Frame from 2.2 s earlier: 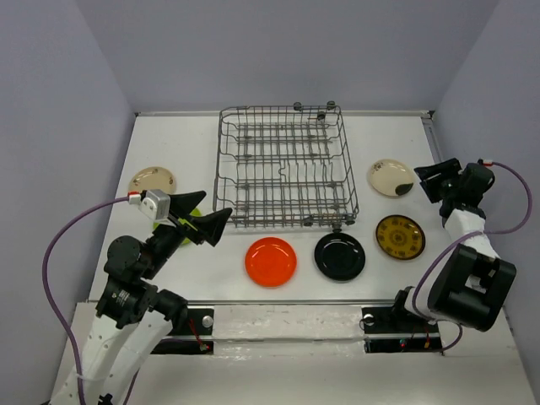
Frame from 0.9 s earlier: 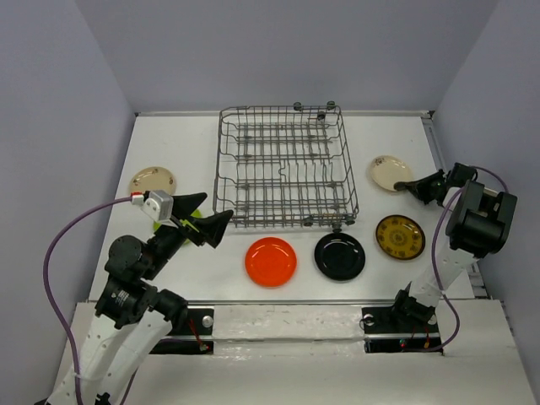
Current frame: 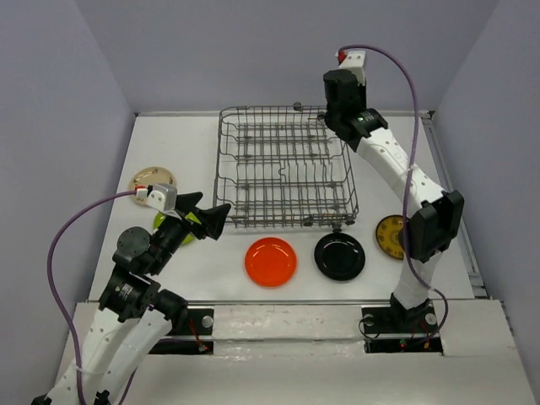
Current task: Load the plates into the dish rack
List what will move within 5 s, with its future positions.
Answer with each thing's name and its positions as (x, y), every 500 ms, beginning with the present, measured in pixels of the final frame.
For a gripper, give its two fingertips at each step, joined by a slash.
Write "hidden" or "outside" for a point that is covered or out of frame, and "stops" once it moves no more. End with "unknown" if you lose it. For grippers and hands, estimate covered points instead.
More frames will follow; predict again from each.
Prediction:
cream plate with dark patch: hidden (325, 138) (323, 150) (322, 159) stops
robot's left gripper: (202, 192)/(229, 203) (197, 192)/(225, 200) (197, 193)/(225, 200) (197, 193)/(225, 200) (197, 193)/(225, 199) (198, 193)/(225, 200) (196, 193)/(223, 202) stops
robot's right gripper: (364, 99)/(364, 99) (342, 124)/(342, 124) (338, 140)/(338, 140) (332, 147)/(332, 147) (320, 150)/(334, 147) (407, 175)/(416, 183) (429, 228)/(434, 241) (407, 234)/(409, 241) (417, 227)/(421, 237) (415, 234)/(423, 250) (407, 232)/(413, 246)

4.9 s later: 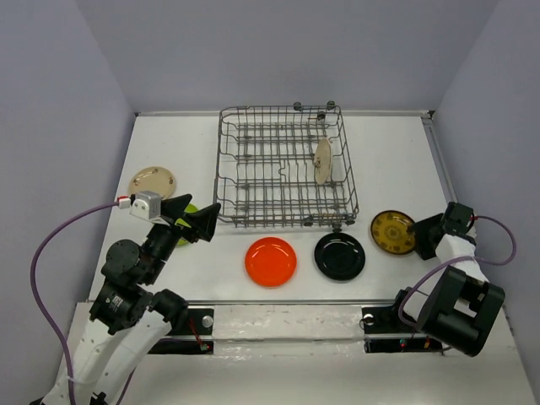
yellow patterned plate: (394, 232) (391, 229) (406, 219) (420, 169) (354, 129) (315, 135) (314, 152) (313, 160) stops
robot's left gripper: (191, 194)/(219, 202) (191, 194)/(219, 202) (191, 194)/(219, 202) (194, 194)/(221, 202) (195, 193)/(223, 197) (195, 194)/(224, 196) (196, 194)/(224, 196) (196, 194)/(224, 196) (196, 194)/(224, 195) (191, 191)/(219, 190) (190, 190)/(218, 190)
robot's right gripper: (407, 231)/(414, 246) (407, 232)/(411, 242) (423, 231)/(423, 231) (447, 189)/(447, 189) (364, 102)/(364, 102) (324, 129)/(324, 129) (322, 138)/(322, 138) (311, 147)/(316, 144) (304, 144)/(317, 140) (294, 254)/(297, 253) (289, 270)/(297, 271)

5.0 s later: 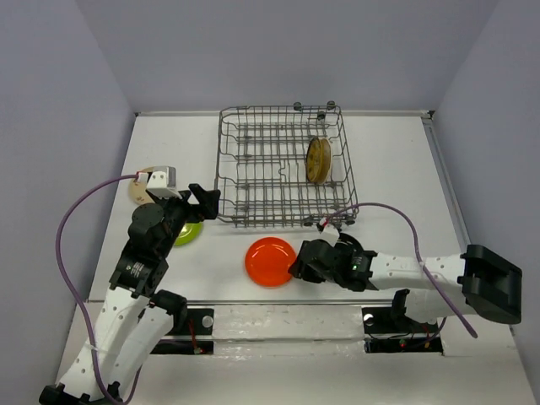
orange plate: (270, 262) (270, 262) (270, 263) (266, 229) (300, 156) (302, 154) (298, 158) stops
robot's left gripper: (191, 190)/(219, 190) (193, 190)/(221, 191) (194, 190)/(221, 191) (193, 190)/(220, 191) (195, 191)/(223, 192) (198, 192)/(226, 194) stops
robot's right gripper: (289, 270)/(297, 271) (290, 270)/(294, 271) (292, 267)/(292, 267) (290, 219)/(290, 219) (316, 141)/(316, 141) (315, 143)/(315, 143) (310, 148)/(310, 148) (299, 149)/(303, 148) (294, 145)/(307, 142) (330, 188)/(337, 188) (342, 248)/(359, 254)

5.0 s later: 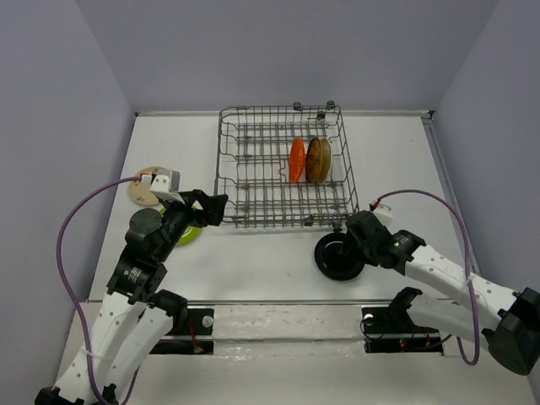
black plate: (339, 256) (339, 256) (336, 257) (327, 257) (319, 257) (308, 248) (293, 216) (277, 146) (278, 144) (278, 151) (278, 152)
robot's right gripper: (342, 248)/(359, 254) (349, 257)/(364, 266) (348, 264)/(359, 272) (343, 269)/(348, 273) (340, 268)/(340, 268) (341, 257)/(341, 257) (316, 214)/(316, 214) (293, 132)/(293, 132) (295, 141)/(295, 141) (295, 148)/(295, 148) (294, 148)/(294, 148)

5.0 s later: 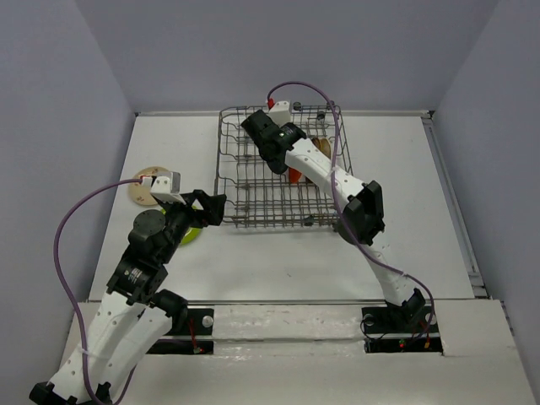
robot's left gripper: (197, 193)/(225, 195) (197, 193)/(225, 195) (197, 193)/(225, 195) (198, 193)/(225, 195) (198, 193)/(226, 195) (195, 192)/(223, 192) (182, 189)/(208, 182) (154, 188)/(167, 170) (135, 208)/(141, 191) (134, 205)/(138, 193) (137, 194)/(137, 194)
robot's right gripper: (294, 148)/(294, 148) (298, 149)/(298, 149) (293, 151)/(293, 151) (284, 154)/(285, 154) (279, 169)/(284, 169) (275, 160)/(289, 159) (279, 167)/(301, 163) (277, 211)/(291, 200) (283, 210)/(296, 198) stops

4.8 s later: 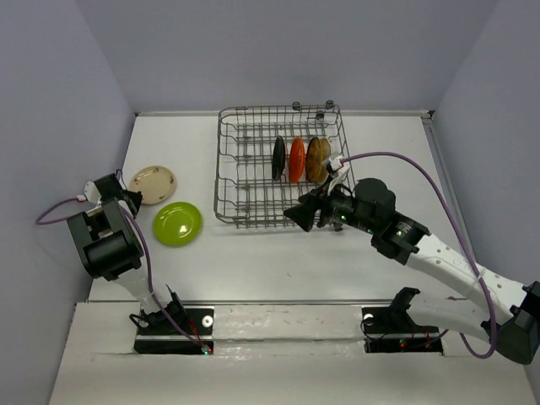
beige floral plate: (153, 185) (151, 176) (187, 138) (251, 200) (262, 209) (262, 207) (260, 200) (264, 156) (268, 143) hidden hidden
robot's left gripper: (136, 200)/(137, 197) (134, 187)/(134, 187) (163, 150)/(163, 150) (230, 192)/(230, 192) (241, 195)/(241, 195) (240, 192)/(240, 192) (233, 188)/(239, 192) (180, 170)/(205, 167) (189, 177)/(214, 175) stops
robot's right gripper: (283, 212)/(295, 200) (286, 210)/(289, 206) (264, 194)/(273, 175) (262, 138)/(271, 119) (261, 171)/(265, 154) (253, 194)/(260, 178) (259, 188)/(260, 187) (270, 138)/(271, 138) (280, 131)/(281, 131) (273, 137)/(274, 137) (271, 147)/(272, 147)

